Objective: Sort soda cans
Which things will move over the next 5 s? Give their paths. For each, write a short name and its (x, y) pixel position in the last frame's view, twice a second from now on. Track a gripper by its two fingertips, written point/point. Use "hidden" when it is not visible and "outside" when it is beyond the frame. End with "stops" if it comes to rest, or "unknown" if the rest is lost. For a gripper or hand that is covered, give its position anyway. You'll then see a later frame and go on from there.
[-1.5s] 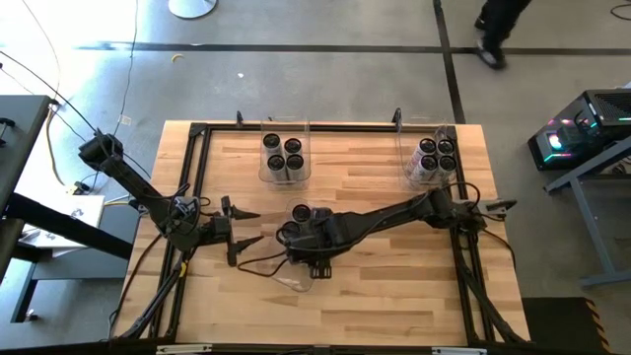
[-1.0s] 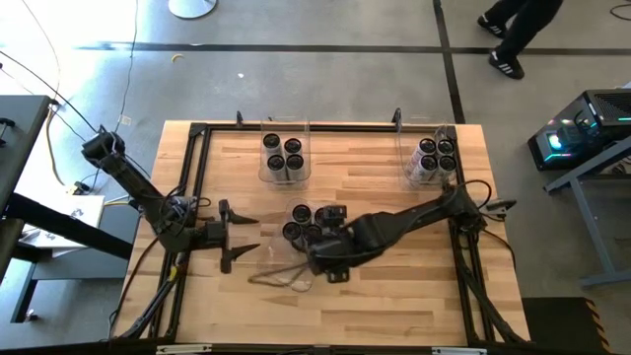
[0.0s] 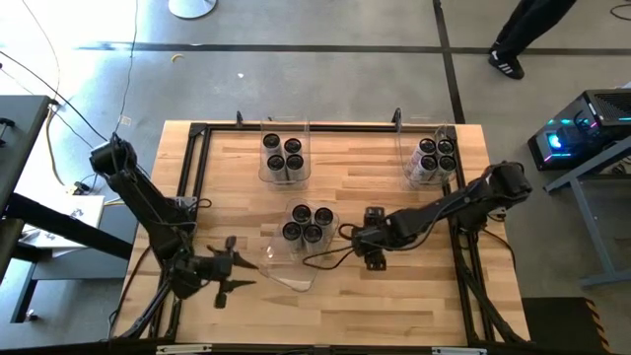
clear plastic bin: (297, 247) (304, 240) (311, 234) (317, 228) (339, 224) (361, 211) (373, 195) (368, 183) stops
silver can with black top: (301, 219) (312, 214) (323, 209) (334, 204) (359, 205) (386, 204) (401, 192) hidden hidden hidden hidden
silver can with black top: (292, 236) (302, 229) (312, 223) (321, 217) (343, 211) (367, 204) (381, 188) hidden (367, 172) (367, 169) (368, 163)
silver can with black top: (312, 239) (319, 236) (326, 233) (333, 231) (352, 228) (369, 221) hidden hidden hidden (338, 177) (343, 182)
silver can with black top: (321, 222) (330, 221) (339, 219) (347, 218) (370, 220) (388, 220) (395, 211) (378, 204) (369, 205) stops
robot's left gripper: (258, 269)/(256, 281) (268, 278)/(268, 286) (274, 269)/(275, 275) (282, 247)/(284, 252) (283, 239)/(286, 245) (283, 239)/(285, 245) (283, 242)/(284, 248) (282, 245)/(283, 251) (281, 246)/(283, 252) (280, 245)/(282, 251) (282, 239)/(283, 245)
robot's right gripper: (364, 252)/(365, 228) (350, 259)/(340, 238) (342, 244)/(334, 235) (349, 244)/(349, 243) (364, 248)/(364, 247) (374, 245)/(374, 245) (373, 226)/(373, 225) (351, 196)/(351, 196) (331, 207)/(336, 201) (341, 206)/(345, 198) (349, 178)/(350, 177)

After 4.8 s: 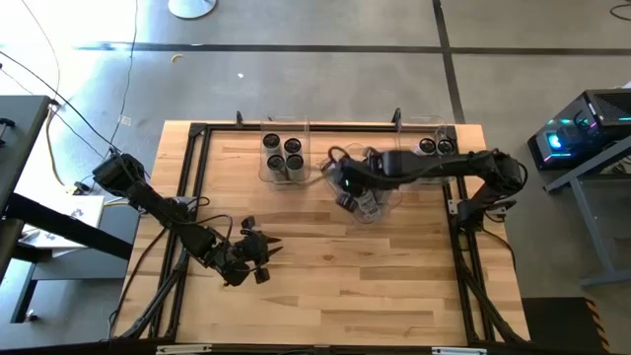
clear plastic bin: (363, 182) (369, 185) (375, 188) (381, 191) stops
silver can with black top: (368, 163) hidden hidden hidden (385, 178) stops
silver can with black top: (340, 180) (348, 185) (356, 189) (364, 193) stops
silver can with black top: (369, 204) (378, 206) (387, 207) (395, 209) hidden hidden hidden hidden hidden (396, 203) (397, 207)
robot's left gripper: (281, 241)/(283, 247) (282, 239)/(284, 245) (282, 239)/(284, 245) (282, 239)/(283, 245) (281, 239)/(283, 244) (281, 238)/(283, 244) (284, 235)/(286, 241) (296, 233)/(298, 239) stops
robot's right gripper: (346, 183)/(350, 177) (358, 184)/(358, 183) (367, 203)/(368, 203) (393, 206)/(393, 206) (399, 202)/(399, 202) (391, 217)/(395, 208) (390, 228)/(397, 207) (379, 226)/(384, 205) (375, 220)/(380, 204) (389, 201)/(400, 188) (393, 206)/(404, 195)

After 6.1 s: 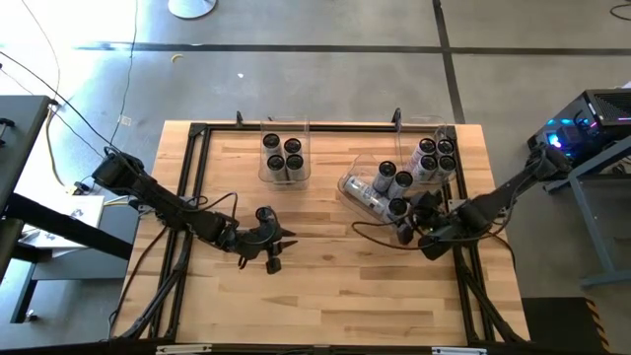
clear plastic bin: (379, 191) (379, 191) (379, 191) (378, 196) (371, 210) (359, 228) (356, 233) stops
silver can with black top: (398, 185) (398, 185) (398, 185) (398, 192) (391, 208) (381, 223) (377, 229) stops
silver can with black top: (384, 177) (384, 177) (384, 177) (384, 181) (377, 196) (364, 213) (360, 218) stops
silver can with black top: (365, 194) (365, 194) (365, 194) (364, 197) (356, 212) (345, 233) stops
silver can with black top: (393, 212) (394, 211) (394, 211) (392, 214) (385, 226) (376, 245) (372, 252) stops
robot's left gripper: (296, 235)/(297, 241) (296, 236)/(297, 242) (296, 236)/(297, 242) (296, 236)/(297, 242) (296, 236)/(297, 242) (300, 239)/(301, 246) (301, 242)/(301, 249) (317, 249)/(314, 259) (341, 219)/(330, 237) (340, 216)/(330, 230) (341, 212)/(331, 226)
robot's right gripper: (387, 215)/(402, 199) (404, 250)/(404, 226) (405, 235)/(404, 221) (395, 234)/(395, 233) (381, 252)/(381, 252) (381, 274)/(381, 274) (377, 286)/(374, 276) (373, 302)/(369, 287) stops

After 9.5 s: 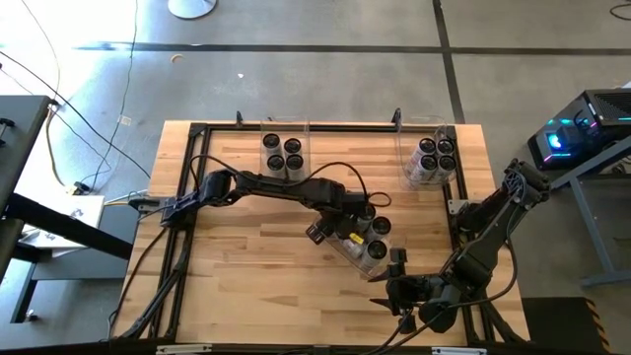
robot's left gripper: (340, 222)/(333, 229) (340, 221)/(329, 232) (344, 212)/(337, 230) (347, 221)/(339, 237) (352, 214)/(344, 231) (346, 214)/(339, 230) (349, 207)/(343, 225) (344, 213)/(337, 229) stops

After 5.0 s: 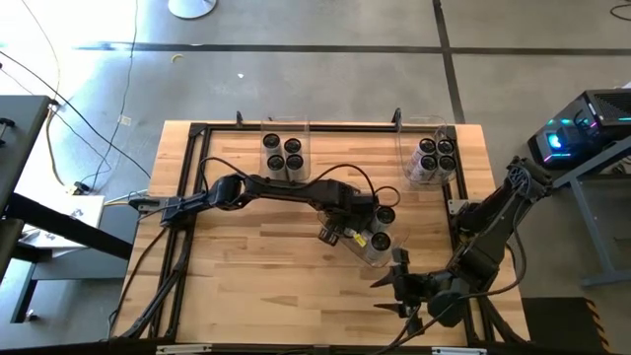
silver can with black top: (377, 247) (377, 247) (377, 247) (377, 247) (377, 247) hidden (364, 235) (365, 235) hidden hidden hidden
robot's left gripper: (342, 216)/(338, 224) (341, 215)/(338, 223) (340, 217)/(335, 228) (341, 225)/(337, 234) (303, 214)/(302, 220) (283, 218)/(283, 224) (281, 223)/(282, 228) (281, 223)/(282, 229) (281, 223)/(282, 229) (275, 227)/(276, 232) (273, 228)/(274, 234)
robot's right gripper: (374, 305)/(371, 288) (375, 303)/(372, 286) (375, 302)/(373, 285) (372, 295)/(373, 279) (355, 279)/(358, 261) (357, 257)/(357, 235) (375, 255)/(374, 233) (379, 255)/(380, 238) (370, 248)/(372, 230) (331, 283)/(327, 264) (320, 280)/(314, 263)

